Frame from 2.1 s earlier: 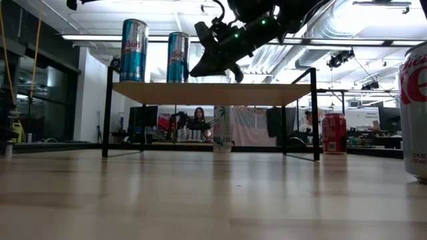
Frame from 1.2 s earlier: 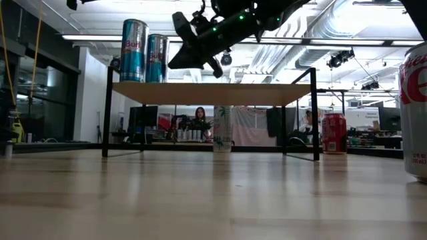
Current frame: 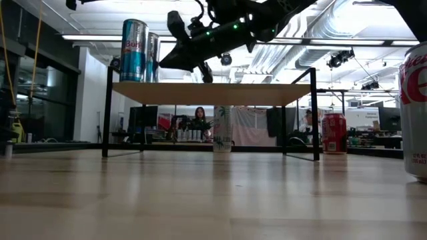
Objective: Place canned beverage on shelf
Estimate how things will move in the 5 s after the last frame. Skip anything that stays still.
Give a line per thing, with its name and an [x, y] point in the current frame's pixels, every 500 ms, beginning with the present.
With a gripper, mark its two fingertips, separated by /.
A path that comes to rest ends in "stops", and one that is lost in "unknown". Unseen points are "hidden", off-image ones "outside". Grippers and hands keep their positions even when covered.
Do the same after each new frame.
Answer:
robot's right gripper: [162, 65]/[162, 65] [169, 68]/[169, 68] [166, 61]/[166, 61] [160, 52]/[160, 52] [178, 56]/[178, 56] [244, 54]/[244, 54] [309, 67]/[309, 67] [310, 79]/[310, 79] outside outside [253, 1]/[253, 1]

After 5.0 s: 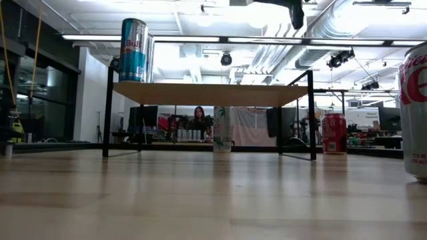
blue and silver Red Bull can: hidden hidden hidden hidden hidden hidden hidden hidden hidden [201, 26] [195, 57]
robot's left gripper: outside outside outside outside outside outside outside outside outside [189, 10]/[194, 4] [195, 37]/[197, 31]
robot's right gripper: [253, 1]/[253, 1] [255, 14]/[255, 14] [255, 15]/[255, 15] [261, 30]/[261, 30] [263, 33]/[263, 33] [264, 36]/[264, 36] [264, 36]/[264, 36] [264, 36]/[264, 36] [263, 26]/[263, 26] outside outside

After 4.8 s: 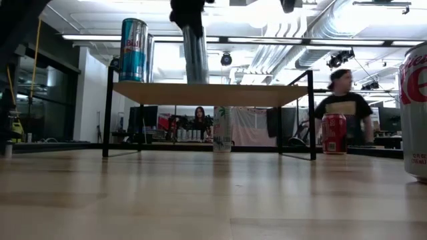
robot's left gripper: [193, 36]/[196, 32] [193, 40]/[196, 34] [193, 39]/[197, 32] [192, 40]/[198, 32] [191, 21]/[194, 10] outside outside [198, 17]/[195, 10] [201, 37]/[197, 33] [201, 42]/[198, 40] [194, 46]/[199, 44]

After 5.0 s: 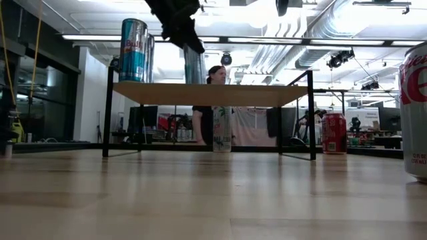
robot's left gripper: [194, 46]/[199, 44] [187, 48]/[193, 46] [190, 42]/[195, 40] [189, 43]/[194, 40] [187, 44]/[194, 41] [194, 23]/[203, 16] [194, 19]/[198, 12] [197, 13]/outside [195, 39]/[192, 28] [194, 40]/[188, 30] [196, 44]/[189, 37]

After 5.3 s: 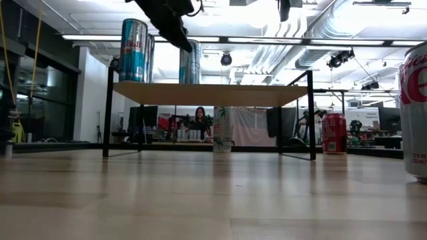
blue and silver Red Bull can: [189, 65] [179, 65] [155, 66] [150, 67] stops
robot's left gripper: [194, 47]/[192, 43] [175, 42]/[178, 40] [151, 43]/[158, 42] [145, 51]/[153, 49] [143, 50]/[151, 48] [142, 50]/[151, 48] [141, 50]/[155, 48] [142, 41]/[157, 36] outside outside [119, 17]/[119, 17]

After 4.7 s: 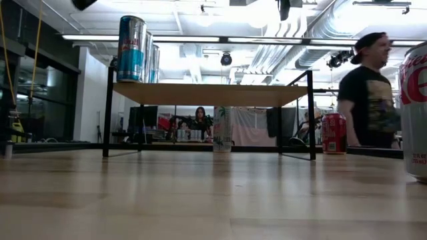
white can with palm tree print: [222, 128] [222, 128] [222, 128] [222, 128] [222, 128] [222, 128] [222, 128] [222, 128] [222, 128] [223, 121] [226, 104]
robot's left gripper: outside [126, 19]/[126, 19] [133, 34]/[133, 34] [134, 38]/[134, 38] outside outside outside outside outside stops
robot's right gripper: outside outside outside outside outside outside outside/[236, 15] [221, 64]/[238, 71] [215, 99]/[234, 104] [212, 104]/[231, 108] [218, 107]/[232, 109]

